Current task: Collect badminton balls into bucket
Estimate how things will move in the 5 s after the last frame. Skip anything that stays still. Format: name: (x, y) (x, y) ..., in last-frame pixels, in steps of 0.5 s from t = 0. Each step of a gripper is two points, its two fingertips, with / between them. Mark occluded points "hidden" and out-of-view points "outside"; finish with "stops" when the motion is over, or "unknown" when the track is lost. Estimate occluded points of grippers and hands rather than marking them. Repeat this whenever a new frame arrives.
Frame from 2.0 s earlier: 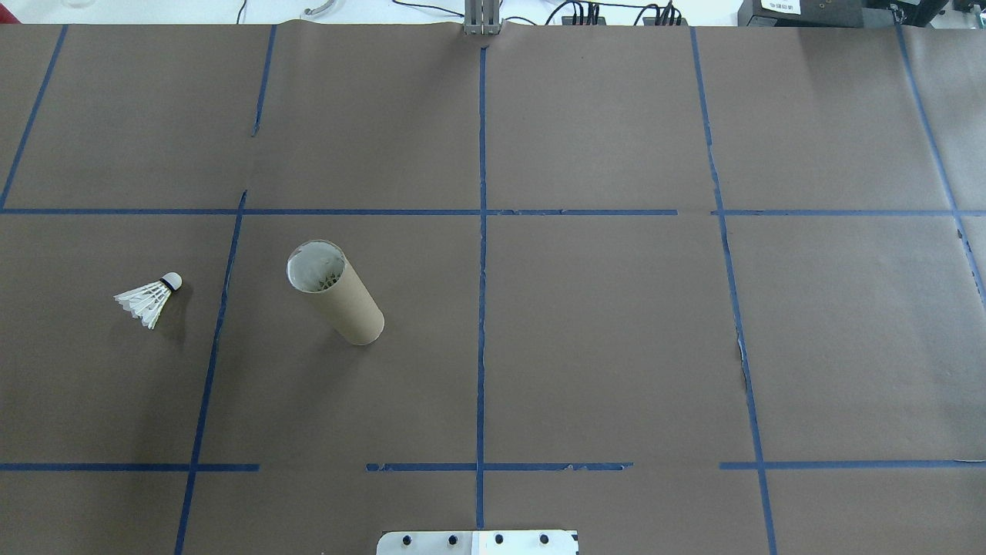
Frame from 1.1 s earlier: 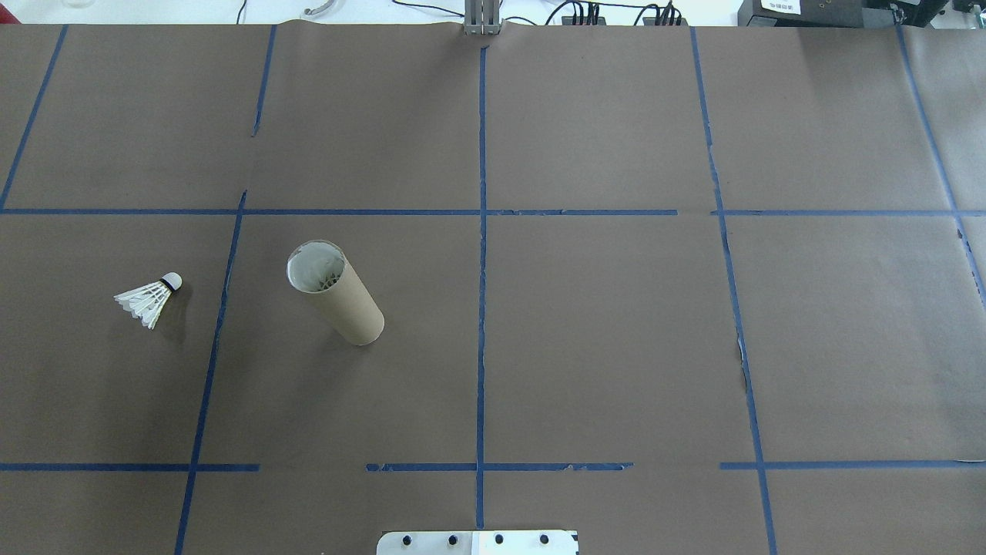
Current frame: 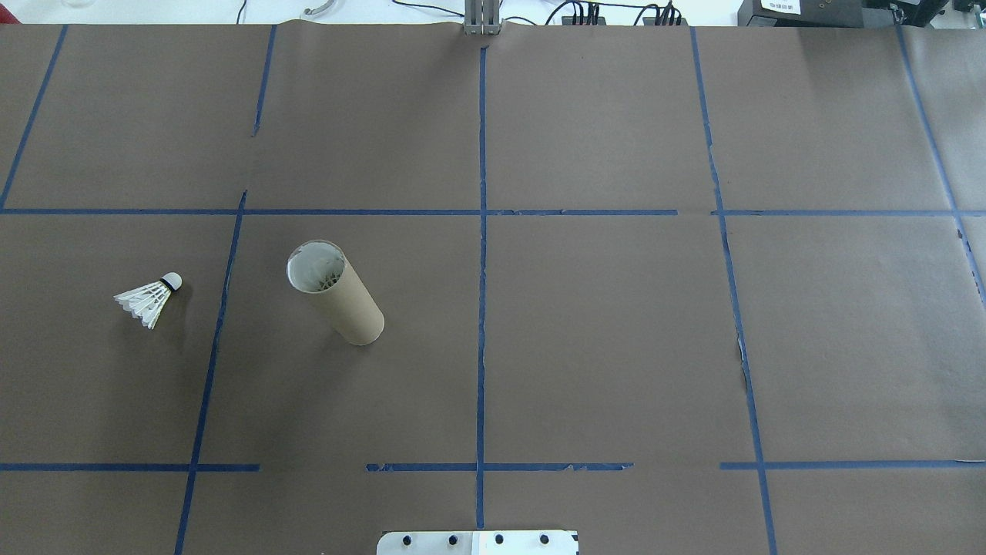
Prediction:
white feather shuttlecock: (149, 301) (149, 301) (149, 301) (149, 301) (149, 301) (150, 303) (151, 316) (125, 316) (106, 318) (107, 297) (137, 247)
black robot gripper: outside outside (66, 240)/(29, 274) (120, 267)/(94, 310) (146, 284)/(129, 323) (150, 291)/(141, 316) (146, 308)/(143, 315) (121, 306)/(119, 312) (105, 305)/(103, 311) (115, 284)/(112, 290) (154, 231)/(151, 237)

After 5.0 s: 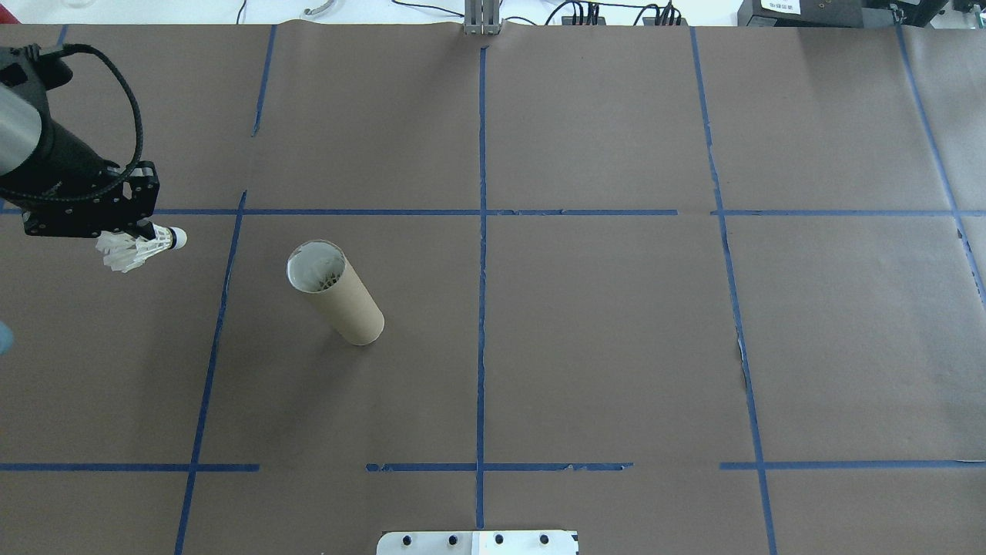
white feather shuttlecock: (137, 247) (178, 224) (282, 225) hidden hidden hidden (316, 265) stops
black robot gripper: (154, 231)/(151, 237) (207, 207)/(202, 213) (307, 210)/(302, 216) (323, 227)/(319, 233) (331, 251)/(327, 257) (325, 237)/(301, 246) (268, 146)/(165, 156) outside outside outside outside

